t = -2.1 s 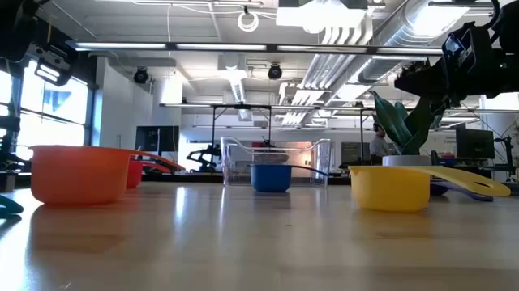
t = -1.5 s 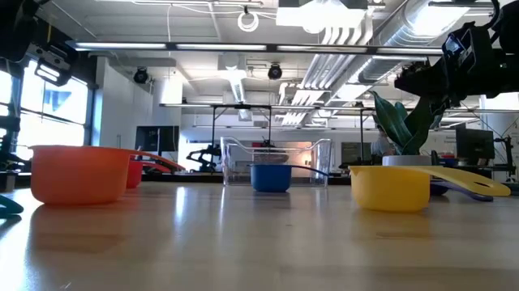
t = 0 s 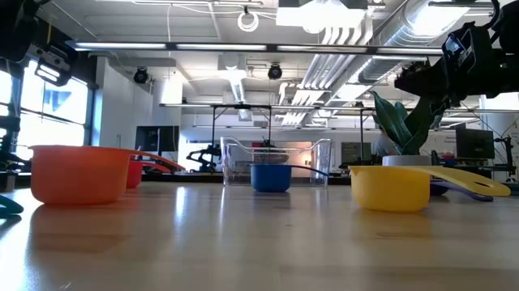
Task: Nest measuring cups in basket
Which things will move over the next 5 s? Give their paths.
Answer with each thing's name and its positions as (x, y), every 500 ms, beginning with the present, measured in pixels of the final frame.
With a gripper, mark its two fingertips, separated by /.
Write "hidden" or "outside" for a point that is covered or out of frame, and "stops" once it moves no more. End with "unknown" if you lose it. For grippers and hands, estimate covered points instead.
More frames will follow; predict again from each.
robot's left gripper: (9, 3)/(7, 2) (91, 37)/(90, 36) (102, 44)/(101, 43) stops
robot's right gripper: (394, 85)/(394, 85) (394, 85)/(394, 85) (394, 84)/(394, 84) (394, 59)/(394, 59) (408, 13)/(408, 14) outside outside outside outside (126, 39)/(132, 49) (123, 92)/(134, 104)

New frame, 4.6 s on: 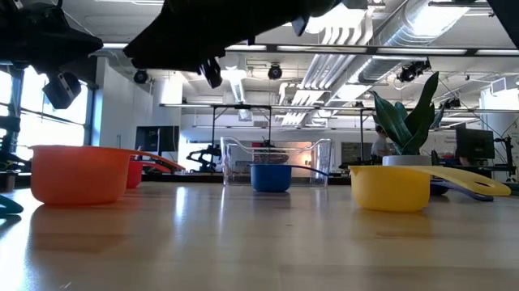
orange measuring cup: (86, 173) (86, 173) (86, 173) (86, 173) (87, 171) (91, 167) (97, 163) (124, 164) (188, 164) (227, 172) (248, 175)
robot's right gripper: (126, 53)/(132, 62) (123, 102)/(135, 114) (115, 115)/(129, 127) (118, 125)/(133, 136) (116, 139)/(131, 149) (122, 153)/(137, 162) (131, 159)/(133, 160) (157, 155)/(157, 155) (221, 162)/(221, 162) (240, 163)/(240, 163) (259, 164)/(259, 164)

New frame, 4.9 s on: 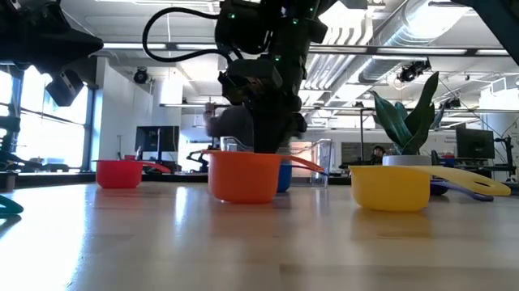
robot's left gripper: (102, 44)/(102, 43) (102, 44)/(102, 43) (102, 44)/(102, 43) (110, 45)/(110, 44) (115, 21)/(114, 19) outside outside outside (173, 20)/(177, 17) (170, 77)/(174, 74) (159, 104)/(163, 101)
robot's right gripper: (259, 164)/(259, 164) (260, 164)/(260, 164) (258, 162)/(262, 165) (253, 139)/(261, 147) (240, 82)/(248, 92) (248, 49)/(253, 59) (254, 53)/(259, 61) (260, 53)/(264, 61) (261, 52)/(266, 59) (265, 56)/(269, 62) (266, 57)/(269, 62)

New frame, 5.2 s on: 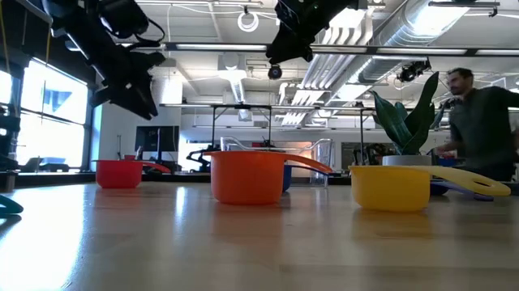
red measuring cup: (122, 173) (122, 173) (122, 173) (123, 173) (124, 173) (130, 162) (144, 133) (167, 81) (191, 89) (215, 98) (235, 108)
robot's left gripper: (152, 119)/(157, 116) (136, 144)/(141, 143) (120, 154)/(126, 153) (114, 162)/(119, 162) (112, 168)/(114, 168) (119, 160)/(119, 160) (139, 130)/(140, 130) (166, 84)/(166, 84) (160, 76)/(160, 76) (204, 97)/(204, 97) (237, 116)/(237, 116)
robot's right gripper: (266, 57)/(269, 63) (266, 57)/(269, 63) (266, 57)/(269, 63) (266, 57)/(269, 63) (267, 58)/(271, 64) (266, 57)/(270, 63) (256, 47)/(261, 55) (247, 29)/(254, 39) (239, 11)/(247, 22) (241, 9)/(249, 20) (246, 19)/(254, 29)

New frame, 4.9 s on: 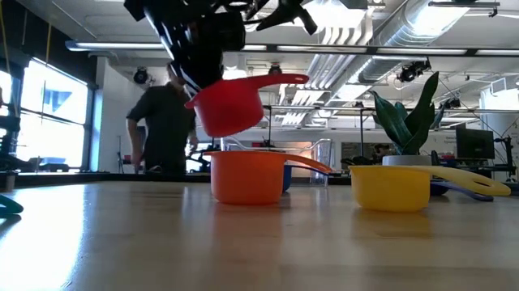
orange measuring cup: (251, 176) (246, 176) (242, 175) (239, 175) stops
red measuring cup: (234, 104) (240, 122) (243, 136) (239, 158) (238, 170) stops
robot's left gripper: (233, 112)/(233, 112) (242, 133)/(242, 133) (241, 139)/(241, 138) (240, 140)/(241, 138) (235, 139)/(235, 138) (225, 106)/(226, 104) (213, 65)/(215, 63) (201, 52)/(203, 50) stops
robot's right gripper: (246, 18)/(254, 28) (246, 20)/(254, 29) (245, 18)/(253, 28) (245, 18)/(253, 28) (246, 21)/(254, 30) (268, 39)/(276, 47) (285, 53)/(289, 60) (278, 60)/(277, 68) (280, 105)/(275, 111) (281, 145)/(277, 149) (282, 174)/(277, 174)

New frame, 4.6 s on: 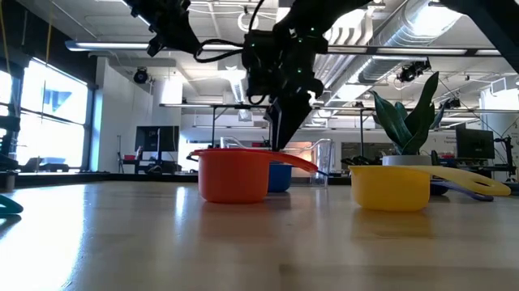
blue measuring cup: (273, 177) (273, 177) (279, 175) (263, 141) (251, 131) (239, 121) (238, 128) (238, 131) (239, 144) (237, 167) (237, 167)
robot's left gripper: (201, 54)/(203, 51) (201, 54)/(202, 51) (199, 56)/(201, 53) (191, 61)/(193, 58) (183, 62)/(184, 60) stops
robot's right gripper: (279, 149)/(274, 153) (282, 176)/(277, 176) (282, 176)/(281, 176) (263, 140)/(263, 140) (242, 94)/(242, 94) (252, 101)/(251, 101) (255, 129)/(254, 129) (257, 133)/(256, 133) (257, 132)/(250, 132) (255, 132)/(248, 132) (271, 109)/(272, 112)

